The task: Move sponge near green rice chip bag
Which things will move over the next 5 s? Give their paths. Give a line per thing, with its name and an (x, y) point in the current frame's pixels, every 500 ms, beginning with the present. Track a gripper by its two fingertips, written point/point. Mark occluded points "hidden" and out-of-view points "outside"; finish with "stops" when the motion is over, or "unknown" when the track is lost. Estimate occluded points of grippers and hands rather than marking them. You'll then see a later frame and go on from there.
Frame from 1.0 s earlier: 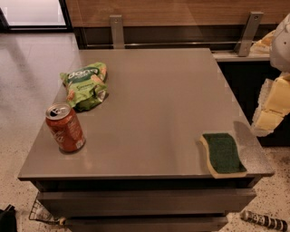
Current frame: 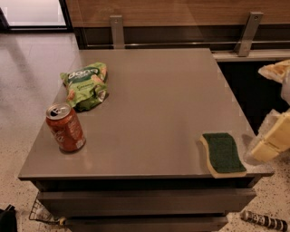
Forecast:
robot gripper: (246, 159)/(259, 71) (238, 191)/(271, 100) (225, 209)/(269, 126) (225, 203)/(269, 126) (225, 197)/(270, 127) (223, 193)/(268, 128) (218, 192)/(264, 130) (214, 191)/(259, 131) (210, 191)/(253, 135) (208, 180)/(240, 141) (209, 171)/(235, 145)

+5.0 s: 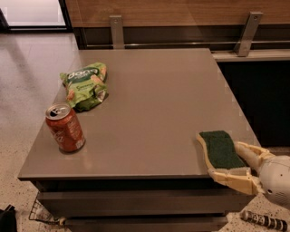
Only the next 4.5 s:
green and yellow sponge: (220, 152) (218, 152) (213, 139) (200, 120) (175, 100) (149, 81) (129, 75) (122, 71) (116, 68) (114, 68)
robot gripper: (209, 171)/(235, 145) (210, 173)/(232, 145) (206, 161)/(227, 132) (194, 140)/(213, 112) (170, 118)/(187, 93) (145, 96)/(161, 74) (124, 88)/(140, 68) (116, 83)/(133, 66) (110, 80)/(127, 64) (108, 81)/(125, 64)

